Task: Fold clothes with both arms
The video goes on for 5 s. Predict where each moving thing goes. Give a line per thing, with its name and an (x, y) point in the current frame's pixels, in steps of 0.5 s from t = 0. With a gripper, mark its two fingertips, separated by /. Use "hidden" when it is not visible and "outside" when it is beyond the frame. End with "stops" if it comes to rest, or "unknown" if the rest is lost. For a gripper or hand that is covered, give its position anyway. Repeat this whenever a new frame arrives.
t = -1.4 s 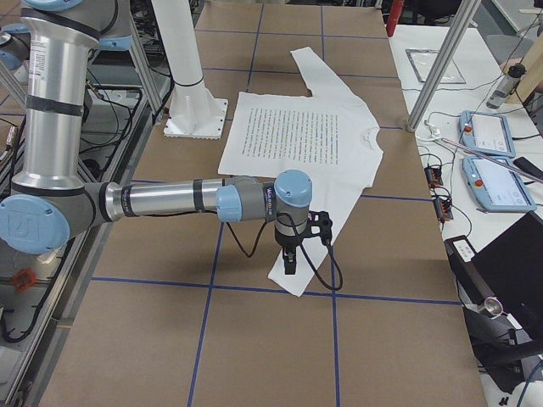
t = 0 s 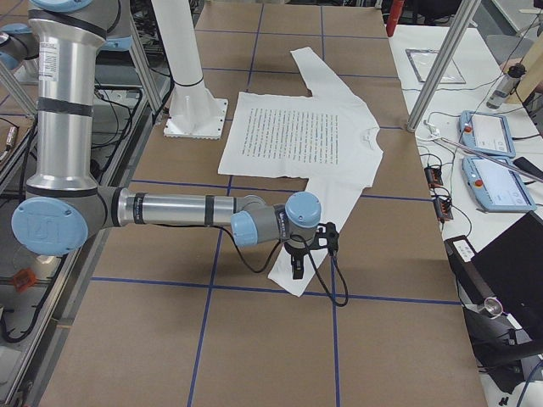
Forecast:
white long-sleeve printed shirt: (311, 146) (311, 146) (311, 146) (311, 146) (311, 145) (311, 145) (310, 143) (308, 140) (307, 137) stops
robot's right gripper: (294, 246)/(296, 273) (306, 258)/(306, 283) (306, 273)/(304, 297) (301, 278)/(299, 301) (298, 284)/(297, 298) (301, 282)/(301, 283) (315, 227)/(315, 227) (332, 146)/(332, 147) (332, 96)/(332, 97) (326, 85)/(326, 85) (325, 87)/(325, 89)

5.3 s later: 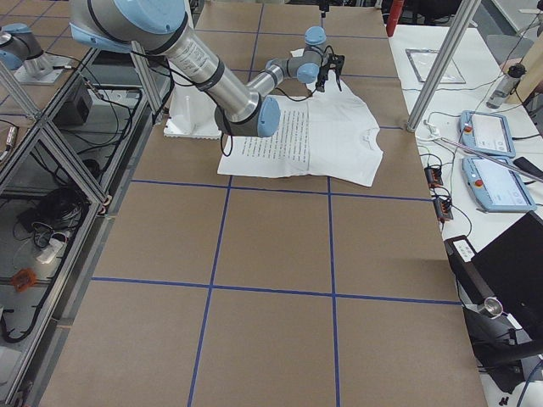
robot's left gripper: (326, 12)/(323, 17) (321, 31)/(319, 38) (312, 43)/(311, 49) (310, 45)/(309, 50) (308, 48)/(308, 49) (310, 48)/(310, 48) (317, 45)/(317, 45) (329, 51)/(329, 51) (326, 77)/(326, 77) (317, 121)/(317, 121) (303, 143)/(303, 143)
robot's right gripper: (326, 82)/(324, 91) (330, 75)/(325, 92) (334, 87)/(329, 105) (335, 88)/(330, 106) (335, 88)/(330, 105) (334, 92)/(329, 110) (333, 115)/(327, 133) (326, 142)/(320, 162) (314, 167)/(310, 188) (310, 183)/(307, 205) (309, 186)/(306, 208)

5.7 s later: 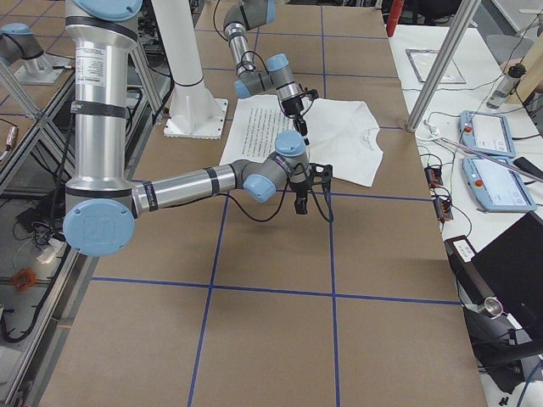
robot's left gripper: (308, 146)/(308, 146) (308, 142)/(310, 142) (300, 116)/(304, 116) (294, 73)/(295, 73) (297, 56)/(297, 58) (298, 56)/(298, 58) (298, 56)/(298, 58) (297, 57)/(298, 59) (297, 57)/(298, 59) (297, 57)/(298, 59) (280, 69)/(282, 74)
robot's right gripper: (309, 191)/(305, 213) (307, 189)/(304, 211) (297, 165)/(290, 186) (277, 146)/(265, 163) (252, 146)/(237, 158) (238, 157)/(223, 167) (230, 162)/(216, 172) (226, 164)/(212, 173) (223, 167)/(214, 173) (220, 171)/(220, 171) (221, 168)/(221, 168)

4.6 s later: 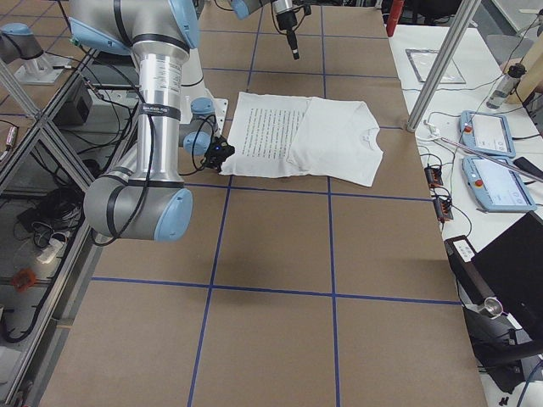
robot's left gripper: (297, 57)/(297, 60) (275, 72)/(277, 77) (249, 84)/(252, 92) (239, 89)/(241, 97) (238, 91)/(240, 98) (240, 93)/(241, 98) (241, 94)/(241, 94) (231, 82)/(231, 82) (225, 74)/(225, 74) (250, 68)/(250, 68) (289, 69)/(289, 69)
robot's right gripper: (220, 171)/(220, 171) (221, 168)/(221, 168) (222, 166)/(222, 166) (222, 165)/(222, 165) (223, 165)/(222, 165) (223, 165)/(223, 165) (224, 164)/(223, 164) (218, 158)/(218, 158) (214, 148)/(213, 148) (237, 141)/(237, 141) (277, 139)/(277, 139)

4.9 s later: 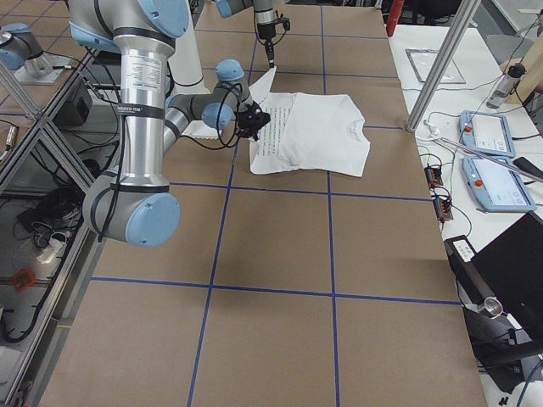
white long-sleeve printed shirt: (306, 132) (315, 133) (321, 134) (324, 134) (326, 133) (327, 133) (327, 133) (327, 133) (327, 133) (327, 133) (316, 137)
robot's left gripper: (279, 69)/(279, 69) (310, 74)/(310, 74) (326, 81)/(326, 81) (334, 85)/(334, 85) (339, 85)/(340, 85) (342, 88)/(342, 88) (342, 86)/(342, 87) (344, 79)/(346, 83) (340, 75)/(341, 79) stops
robot's right gripper: (264, 139)/(264, 140) (303, 141)/(303, 141) (332, 150)/(332, 150) (354, 158)/(353, 158) (358, 162)/(358, 162) (359, 165)/(359, 165) (361, 164)/(358, 166) (350, 153)/(344, 158) (306, 156)/(296, 164) (294, 164)/(285, 170) (291, 169)/(289, 170)

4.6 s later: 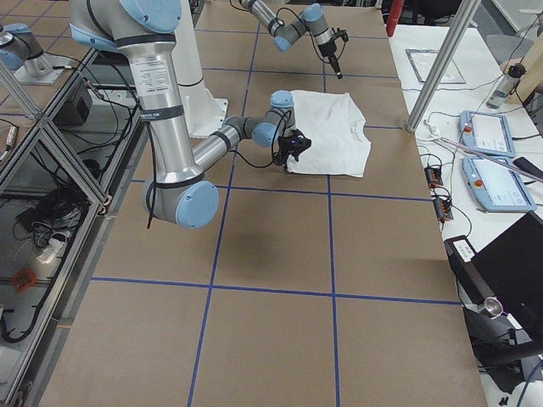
white long-sleeve printed shirt: (327, 133) (314, 138) (300, 143) (285, 148) (258, 153) (258, 153) (258, 153) (259, 152) (260, 150) (268, 146) (287, 139)
robot's left gripper: (339, 74)/(341, 79) (340, 74)/(341, 78) (340, 73)/(342, 77) (338, 72)/(339, 75) (321, 71)/(322, 74) (292, 80)/(296, 83) (268, 97)/(272, 103) (269, 104)/(273, 109) (273, 108)/(275, 109) (300, 96)/(300, 96) (341, 93)/(341, 93)
robot's right gripper: (294, 165)/(285, 171) (290, 169)/(290, 170) (280, 164)/(279, 165) (220, 154)/(220, 154) (193, 144)/(187, 149) (246, 134)/(230, 145) (291, 129)/(276, 143) (295, 129)/(281, 144) stops

